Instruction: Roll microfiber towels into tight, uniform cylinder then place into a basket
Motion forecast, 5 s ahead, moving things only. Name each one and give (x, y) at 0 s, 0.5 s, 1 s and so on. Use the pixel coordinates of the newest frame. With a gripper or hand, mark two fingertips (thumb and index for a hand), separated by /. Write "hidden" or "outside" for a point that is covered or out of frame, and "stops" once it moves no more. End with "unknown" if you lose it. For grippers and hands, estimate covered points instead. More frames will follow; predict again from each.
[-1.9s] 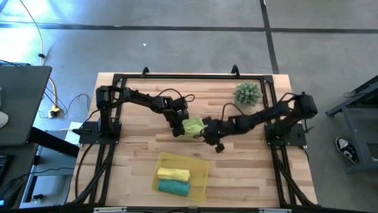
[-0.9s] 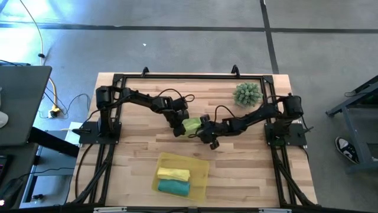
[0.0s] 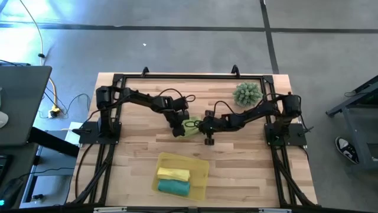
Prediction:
robot's left gripper: (183, 134)/(184, 135) (176, 118)/(176, 124) (187, 129)/(185, 135) (183, 129)/(182, 137) (182, 136)/(182, 136) (180, 132)/(180, 133) (181, 132)/(180, 133) (181, 132)/(181, 133) (181, 132)/(181, 133) (181, 132)/(181, 133) (178, 129)/(178, 131)
robot's right gripper: (201, 131)/(201, 130) (201, 134)/(201, 134) (203, 135)/(203, 135) (203, 135)/(203, 135) (203, 135)/(203, 135) (206, 135)/(205, 132) (200, 138)/(198, 132) (198, 133)/(197, 125) (198, 131)/(197, 124) (199, 131)/(199, 129) (198, 134)/(198, 134)

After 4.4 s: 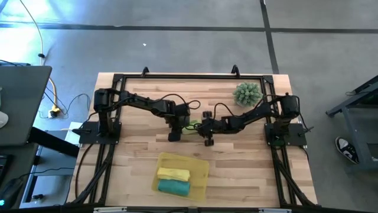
robot's left gripper: (181, 132)/(181, 133) (179, 130)/(179, 131) (172, 122)/(172, 128) (178, 125)/(178, 131) (189, 130)/(188, 137) (186, 130)/(185, 136) (185, 132)/(185, 133) (185, 133)/(185, 134) (185, 133)/(186, 134) (185, 135)/(185, 136) (181, 130)/(182, 133)
robot's right gripper: (198, 131)/(198, 126) (198, 135)/(198, 135) (200, 136)/(200, 136) (200, 136)/(200, 136) (199, 136)/(199, 135) (199, 135)/(199, 135) (203, 132)/(202, 127) (197, 135)/(196, 130) (196, 134)/(196, 126) (197, 133)/(197, 126) (197, 134)/(197, 134)

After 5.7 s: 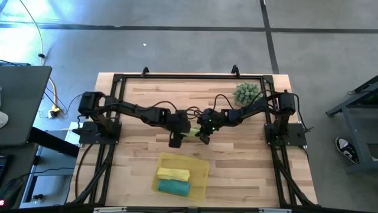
light green microfiber towel: (190, 133) (191, 133) (190, 134) (188, 136) (181, 160) (177, 164) stops
robot's left gripper: (188, 129)/(187, 135) (187, 128)/(186, 136) (186, 132)/(186, 133) (187, 135)/(187, 136) (179, 160)/(179, 161) (175, 164)/(175, 165) (174, 164)/(174, 167) (172, 161)/(172, 169) (176, 160)/(175, 168) (173, 159)/(172, 166) (169, 148)/(168, 156)
robot's right gripper: (197, 136)/(197, 135) (196, 135)/(197, 135) (199, 135)/(200, 131) (211, 131)/(212, 126) (212, 135)/(213, 129) (212, 138)/(213, 132) (212, 141)/(213, 136) (212, 142)/(213, 136) stops

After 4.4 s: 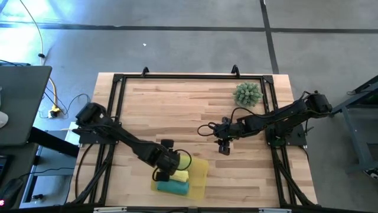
robot's left gripper: (173, 158)/(172, 166) (171, 155)/(169, 162) (152, 121)/(153, 129) (142, 99)/(145, 107) (142, 94)/(145, 102) (141, 92)/(145, 99) (141, 91)/(145, 98) (141, 90)/(144, 97) (142, 91)/(145, 98) (177, 99)/(178, 107) (177, 92)/(179, 99)
robot's right gripper: (214, 142)/(215, 136) (215, 142)/(215, 136) (217, 135)/(217, 129) (225, 129)/(226, 123) (229, 121)/(231, 116) (232, 112)/(235, 107) (233, 116)/(235, 111) (237, 112)/(239, 107) stops

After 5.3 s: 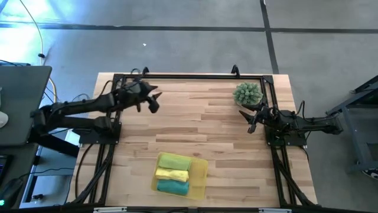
robot's left gripper: (160, 87)/(163, 92) (148, 87)/(152, 92) (146, 88)/(149, 93) (145, 89)/(149, 93) (138, 85)/(142, 90) (129, 82)/(133, 87) stops
robot's right gripper: (239, 110)/(241, 105) (239, 110)/(241, 105) (239, 110)/(241, 105) (239, 110)/(241, 105) (239, 110)/(241, 105) (239, 110)/(241, 105) (242, 101)/(245, 96) (247, 92)/(252, 89) stops

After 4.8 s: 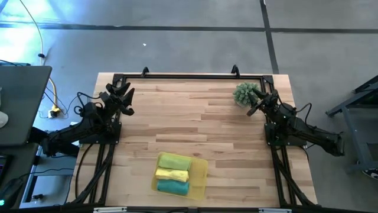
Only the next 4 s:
human hand: outside outside outside outside outside (0, 191)/(6, 183) (1, 189)/(12, 181) stops

